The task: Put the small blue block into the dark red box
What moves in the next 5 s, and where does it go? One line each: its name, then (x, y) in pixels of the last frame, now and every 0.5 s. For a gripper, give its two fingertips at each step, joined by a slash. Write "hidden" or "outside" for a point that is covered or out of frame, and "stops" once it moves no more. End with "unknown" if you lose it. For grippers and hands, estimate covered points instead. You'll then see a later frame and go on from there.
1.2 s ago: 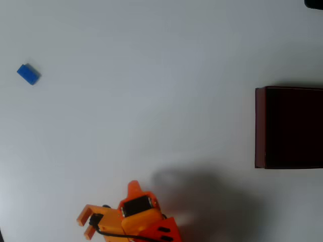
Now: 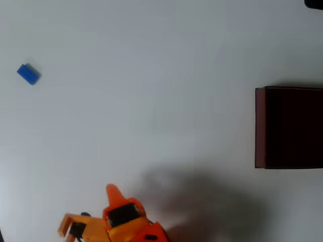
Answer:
gripper: (115, 189)/(115, 188) (121, 183)/(127, 171) (97, 166)/(111, 153) (67, 144)/(81, 130) (48, 126)/(60, 111) (32, 110)/(43, 94) (13, 95)/(25, 78) (11, 89)/(23, 70) (18, 83)/(31, 65) (23, 83)/(36, 65) (25, 85)/(35, 73)

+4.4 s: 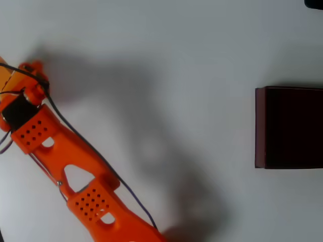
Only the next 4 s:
small blue block: hidden hidden hidden hidden hidden (208, 143) hidden hidden (285, 136)
gripper: (22, 84)/(35, 66) (26, 85)/(38, 69) (25, 85)/(29, 80) (50, 86)/(53, 81) (146, 117)/(151, 112) (242, 162)/(248, 159) (288, 147)/(294, 145) (278, 148)/(291, 140) (175, 154)/(175, 151)

